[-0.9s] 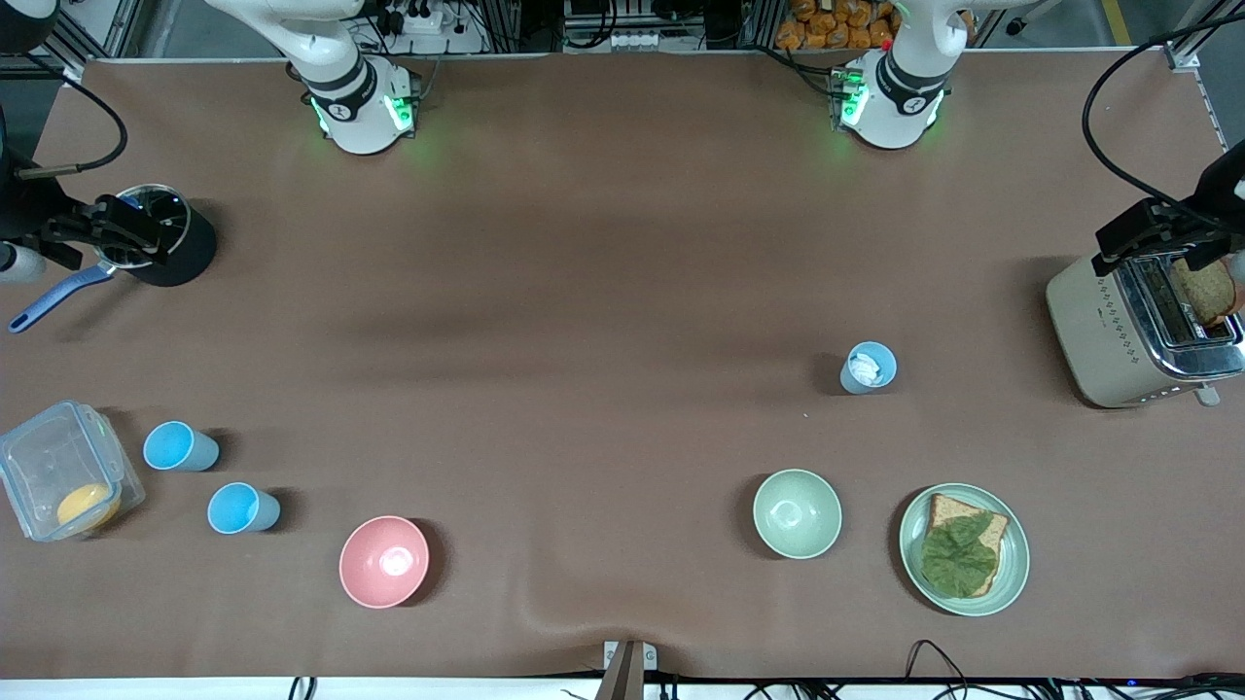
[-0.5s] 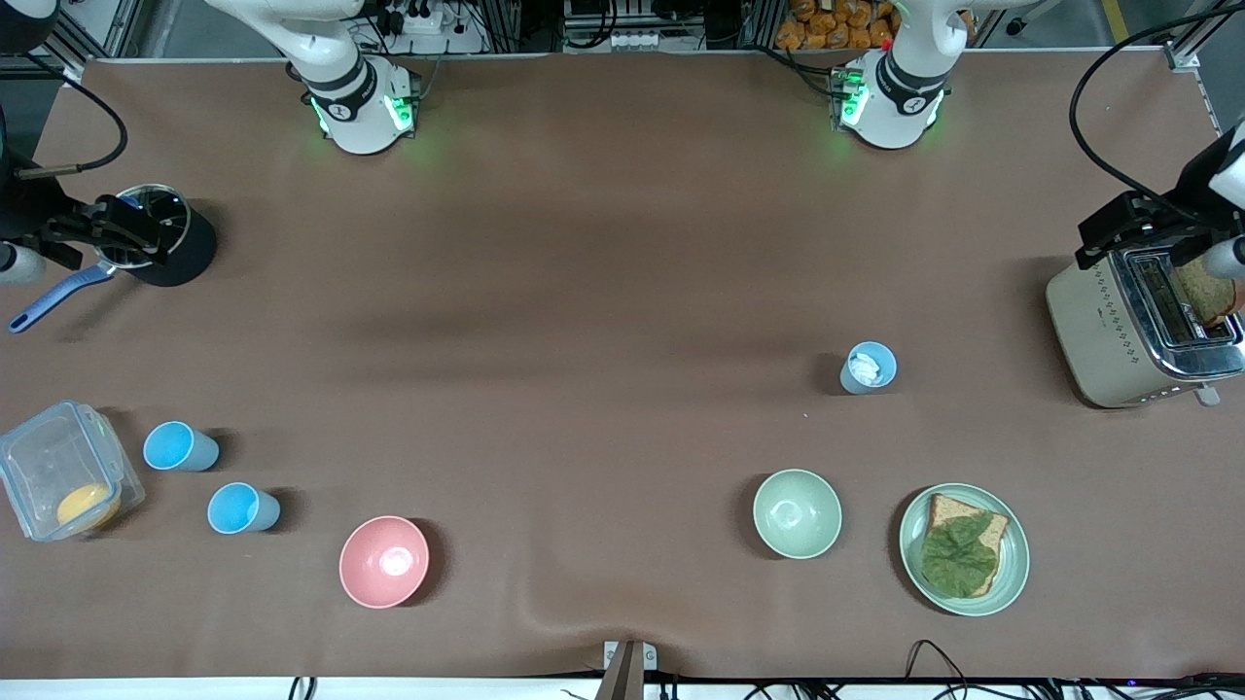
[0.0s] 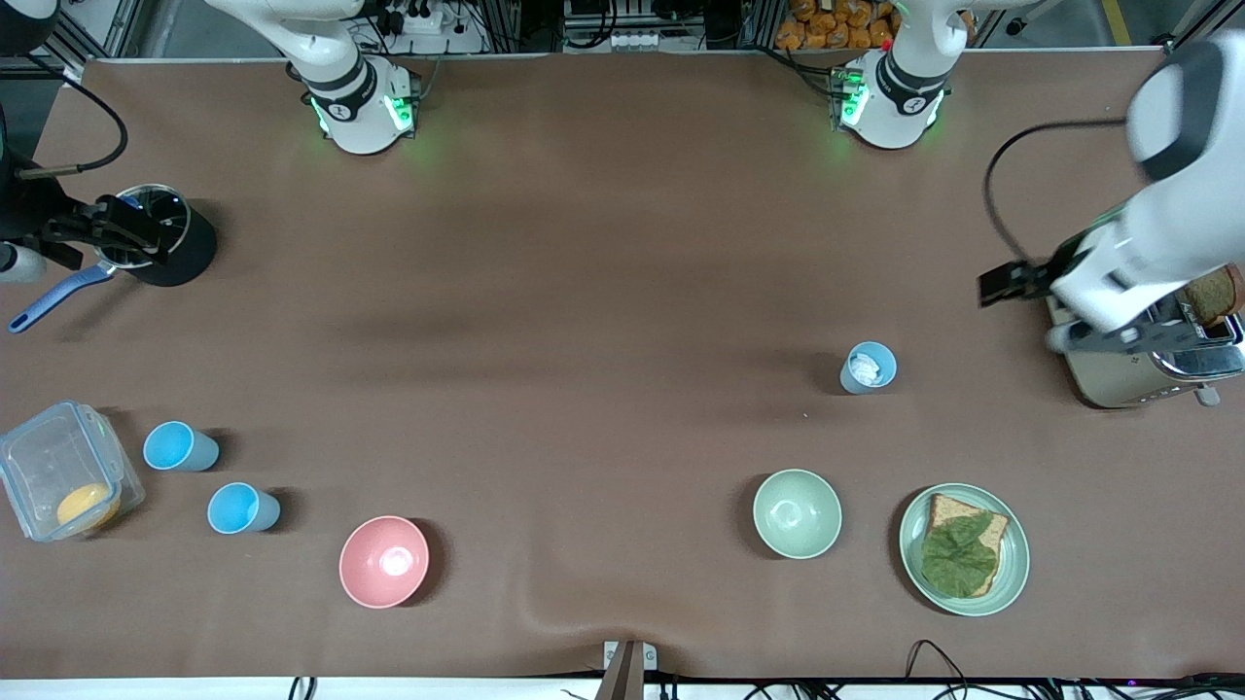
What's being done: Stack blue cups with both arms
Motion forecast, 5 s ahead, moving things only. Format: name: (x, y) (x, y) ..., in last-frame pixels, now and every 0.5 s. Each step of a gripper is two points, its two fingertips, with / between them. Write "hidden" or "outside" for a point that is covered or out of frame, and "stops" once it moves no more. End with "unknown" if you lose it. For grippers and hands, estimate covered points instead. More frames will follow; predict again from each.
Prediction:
blue cup with white contents: (868, 367) (868, 367) (868, 367) (868, 367) (854, 365) (705, 346) (624, 327) (603, 317) (592, 311) stops
empty blue cup: (179, 447) (179, 447) (179, 447) (179, 447) (179, 447) (179, 447) (179, 447) (188, 416) (199, 375) (241, 351) (306, 345)
robot's left gripper: (987, 301)/(1057, 301) (922, 330)/(981, 332) (891, 350)/(937, 352) (875, 362)/(906, 363) (876, 365)/(878, 365) (722, 344)/(724, 344) (636, 321)/(637, 320) (605, 298)/(606, 298) (603, 300)/(604, 300) (590, 303)/(613, 295) (595, 302)/(645, 279)
robot's right gripper: (84, 263)/(162, 259) (95, 276)/(170, 275) (112, 314)/(174, 319) (134, 383)/(186, 390) (142, 431)/(196, 435) (163, 444)/(215, 447) (194, 443)/(213, 444) (197, 431)/(199, 431) (206, 380)/(209, 380) (266, 353)/(269, 354) (330, 349)/(333, 350)

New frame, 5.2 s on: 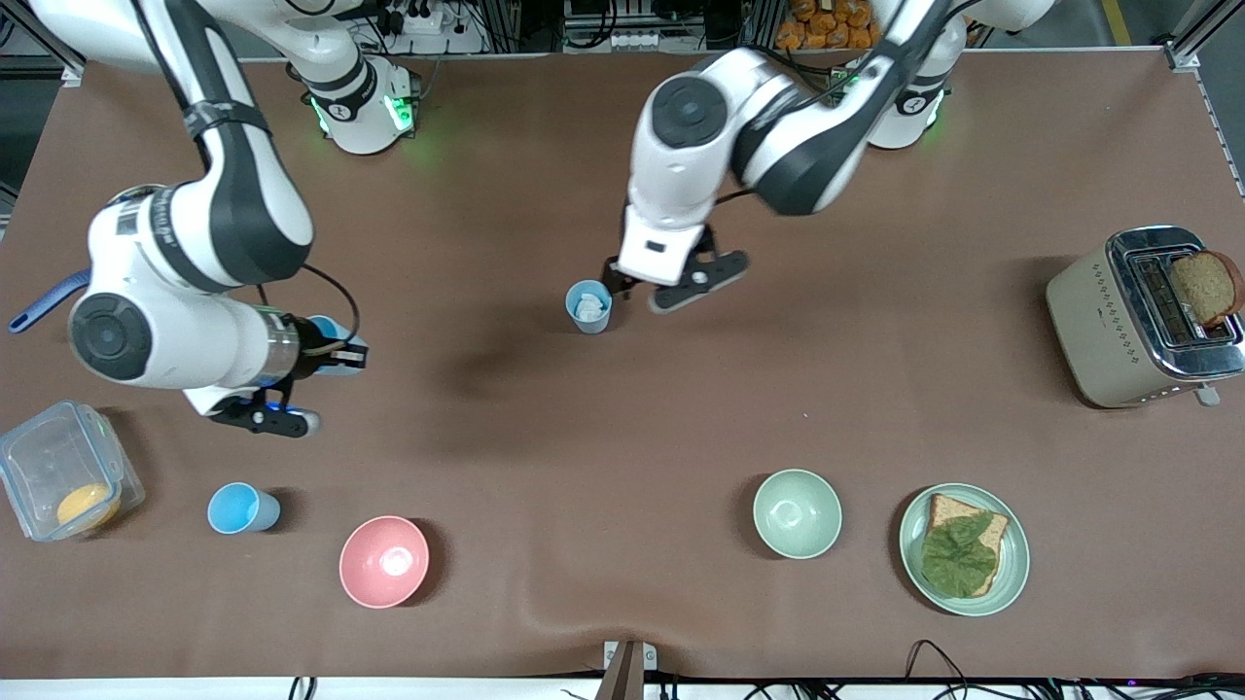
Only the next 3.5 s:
empty blue cup: (333, 344) (448, 329) (496, 318) (540, 307) (583, 297) stops
robot's left gripper: (626, 295)/(680, 269) (818, 298)/(885, 276) (1015, 283)/(1095, 278) (1036, 277)/(1117, 272) (1038, 256)/(1121, 251) stops
robot's right gripper: (355, 351)/(357, 351) (472, 325)/(474, 326) (585, 293)/(587, 294) (605, 291)/(607, 292) (603, 299)/(605, 300) (545, 314)/(580, 336) (358, 331)/(416, 351) (193, 313)/(259, 316)

